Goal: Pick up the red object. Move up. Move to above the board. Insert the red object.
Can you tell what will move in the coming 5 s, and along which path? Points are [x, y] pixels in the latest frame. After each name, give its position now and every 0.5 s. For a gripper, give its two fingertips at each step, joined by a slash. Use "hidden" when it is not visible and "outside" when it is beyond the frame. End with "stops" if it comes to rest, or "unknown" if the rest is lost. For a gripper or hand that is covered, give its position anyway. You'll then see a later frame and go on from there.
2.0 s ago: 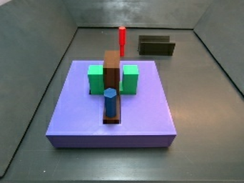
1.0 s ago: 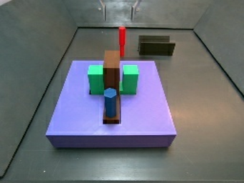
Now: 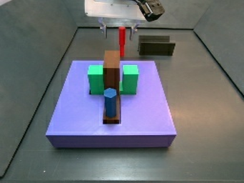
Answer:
red peg: [122, 41] [118, 39] [120, 38] [122, 37] [123, 26] hidden hidden hidden hidden hidden [120, 17]
gripper: [131, 39]/[106, 37] [123, 37]/[112, 37] [126, 36]/[115, 36] [127, 35]/[116, 35] [128, 21]/[116, 21] outside outside outside outside outside [128, 16]/[111, 15]

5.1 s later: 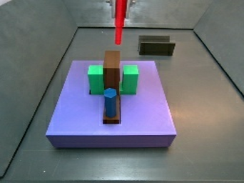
red peg: [120, 20] [120, 36] [119, 44] [116, 47] [115, 52] [116, 57] [116, 56] [116, 56] [115, 54] [113, 56] [114, 59]
gripper: [128, 16]/[111, 16] [128, 33]/[112, 33] [126, 41]/[110, 41] [121, 43]/[105, 43] [122, 47]/[106, 47] [123, 54]/[108, 55] [123, 53]/[108, 53] [123, 54]/[108, 54] [122, 51]/[108, 51] [120, 53]/[105, 52] [122, 53]/[107, 54]

